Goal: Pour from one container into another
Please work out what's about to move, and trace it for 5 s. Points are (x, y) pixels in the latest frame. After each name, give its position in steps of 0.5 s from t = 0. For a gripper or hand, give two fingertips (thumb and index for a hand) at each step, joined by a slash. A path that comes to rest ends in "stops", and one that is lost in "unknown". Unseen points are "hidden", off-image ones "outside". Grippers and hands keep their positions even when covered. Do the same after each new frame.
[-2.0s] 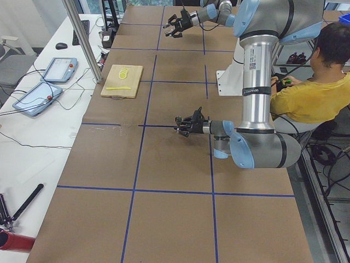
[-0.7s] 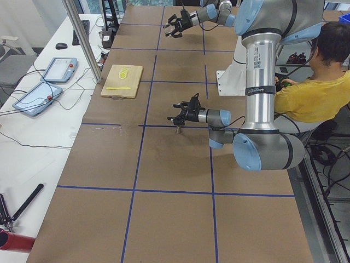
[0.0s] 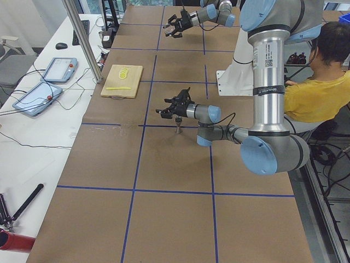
small clear glass: (168, 30) (168, 30) (168, 30) (168, 30) (168, 30) (169, 31) (171, 32) (173, 33) (175, 36) (176, 40) (178, 43)
human hand on the left: outside outside (278, 81)/(276, 77) (277, 81)/(276, 78) (277, 80)/(275, 77) (277, 80)/(275, 76) (278, 79)/(276, 76) (279, 79)/(277, 75) (286, 73)/(285, 69) (294, 65)/(294, 61) (301, 60)/(301, 55)
robot's left gripper: (157, 110)/(164, 101) (137, 118)/(148, 111) (118, 129)/(131, 122) (93, 145)/(107, 135) (108, 170)/(120, 156) (138, 183)/(144, 163) stops
robot's right gripper: (165, 35)/(163, 28) (165, 35)/(163, 28) (165, 35)/(163, 28) (165, 36)/(163, 28) (165, 36)/(163, 28) (165, 36)/(163, 28) (167, 36)/(165, 29) (169, 38)/(168, 33) (172, 43)/(171, 39) (173, 44)/(173, 40) (174, 47)/(175, 43)

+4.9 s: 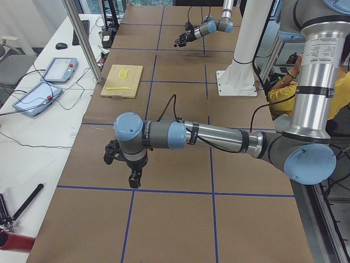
robot's right gripper: (174, 46)/(174, 43) (176, 46)/(176, 43) (177, 49)/(177, 45) (177, 50)/(177, 47) (177, 51)/(178, 46) (178, 52)/(178, 45) (178, 51)/(178, 45) (177, 51)/(177, 45) (177, 47)/(177, 41) (170, 41)/(169, 34) (165, 35)/(164, 28)

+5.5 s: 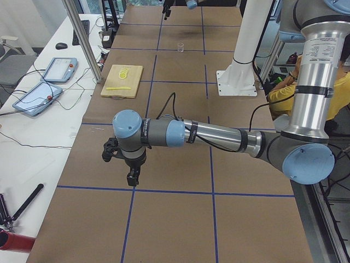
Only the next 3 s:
human hand on the left: (301, 60)/(301, 55) (300, 60)/(300, 55) (298, 59)/(299, 54) (292, 66)/(292, 61) (281, 78)/(282, 74) (281, 80)/(281, 76) (281, 82)/(281, 78)
robot's right gripper: (165, 21)/(163, 15) (171, 6)/(170, 2) (176, 4)/outside (178, 5)/(178, 1) (178, 7)/(178, 2) stops

